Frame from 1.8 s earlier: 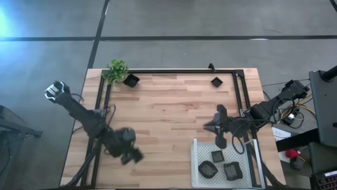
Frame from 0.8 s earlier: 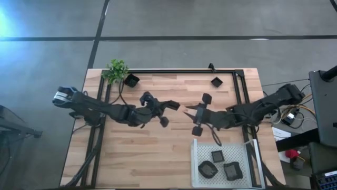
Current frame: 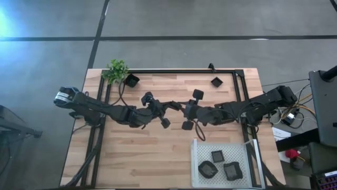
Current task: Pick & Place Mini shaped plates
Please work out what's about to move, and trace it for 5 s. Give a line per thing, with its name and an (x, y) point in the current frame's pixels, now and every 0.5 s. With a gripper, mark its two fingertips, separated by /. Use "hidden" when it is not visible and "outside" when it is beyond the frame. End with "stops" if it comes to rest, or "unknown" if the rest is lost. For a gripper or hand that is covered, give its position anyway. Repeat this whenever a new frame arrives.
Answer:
small black square plate: (175, 106) (176, 106) (176, 106) (176, 107) (191, 116) (207, 132) (217, 148) (217, 154) stops
robot's left gripper: (171, 103)/(171, 103) (172, 102)/(172, 102) (172, 103)/(172, 103) (171, 102)/(173, 105) (170, 106)/(172, 110) (166, 105)/(169, 109) stops
robot's right gripper: (178, 105)/(178, 102) (178, 104)/(178, 103) (178, 103)/(178, 103) (179, 104)/(179, 103) (188, 104)/(188, 104) (212, 129)/(212, 129) (218, 145)/(218, 145) (219, 149)/(219, 149) (219, 150)/(219, 150) (218, 152)/(218, 149) (224, 146)/(225, 145)

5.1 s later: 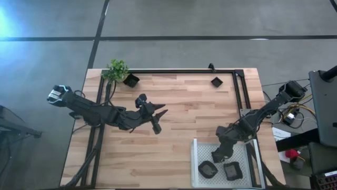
robot's left gripper: (165, 105)/(168, 109) (165, 105)/(168, 109) (165, 105)/(168, 109) (165, 105)/(168, 109) (165, 105)/(168, 109) (165, 105)/(168, 109) (161, 102)/(163, 106) (149, 92)/(152, 94) (136, 84)/(139, 86) (135, 82)/(138, 84) (132, 83)/(136, 85)
robot's right gripper: (224, 147)/(225, 145) (227, 148)/(227, 146) (226, 152)/(226, 150) (226, 151)/(227, 150) (221, 156)/(221, 155) (219, 157)/(220, 156) (214, 153)/(214, 152) (209, 133)/(209, 132) (210, 123)/(210, 121) stops

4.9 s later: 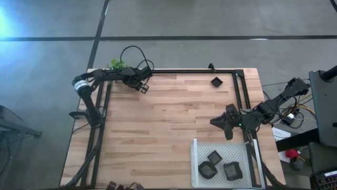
black scalloped plate: (131, 81) hidden hidden hidden hidden (180, 105) (181, 108) stops
robot's left gripper: (132, 83)/(135, 85) (134, 84)/(135, 84) (136, 82)/(136, 82) (151, 80)/(151, 80) (171, 98)/(171, 98) (175, 111)/(175, 111) (175, 113)/(175, 113) stops
robot's right gripper: (210, 123)/(210, 121) (210, 123)/(210, 121) (210, 122)/(210, 121) (210, 112)/(211, 110) (208, 109)/(209, 108) (200, 108)/(202, 104) (192, 108)/(194, 104) (188, 109)/(190, 106) stops

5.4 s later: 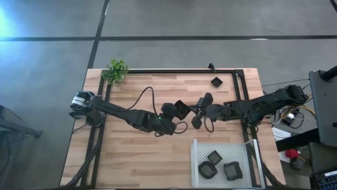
black scalloped plate: (181, 110) (182, 110) (182, 111) (187, 111) (202, 123) (221, 149) (231, 163) (232, 166) (232, 169) stops
robot's left gripper: (175, 114)/(175, 114) (175, 114)/(175, 114) (176, 114)/(175, 116) (177, 119)/(176, 121) (168, 104)/(169, 106) (165, 99)/(165, 102) stops
robot's right gripper: (188, 107)/(188, 107) (188, 107)/(188, 107) (188, 107)/(188, 107) (191, 105)/(191, 105) (206, 113)/(206, 113) (225, 143)/(225, 143) (236, 157)/(236, 157) (234, 163)/(234, 163) (234, 164)/(234, 162) (236, 165)/(237, 162) (220, 142)/(220, 140)

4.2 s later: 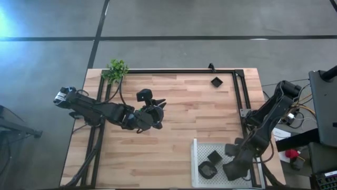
robot's right gripper: (235, 165)/(235, 162) (234, 161)/(234, 159) (215, 125)/(215, 124) (212, 105)/(213, 104) (215, 94)/(216, 94) (216, 90)/(220, 90) (214, 88)/(217, 87) (214, 87)/(217, 86) (213, 87)/(216, 87) (214, 85)/(216, 84) (214, 85)/(216, 84)

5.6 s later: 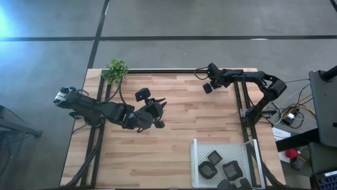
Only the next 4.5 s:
small black square plate: (217, 82) (217, 83) hidden (219, 140) (215, 151) (209, 168) stops
robot's right gripper: (214, 84)/(214, 84) (215, 85)/(215, 85) (219, 99)/(219, 99) (221, 129)/(221, 129) (220, 153)/(220, 153) (217, 164)/(217, 164) (218, 162)/(218, 162) (220, 159)/(220, 159) stops

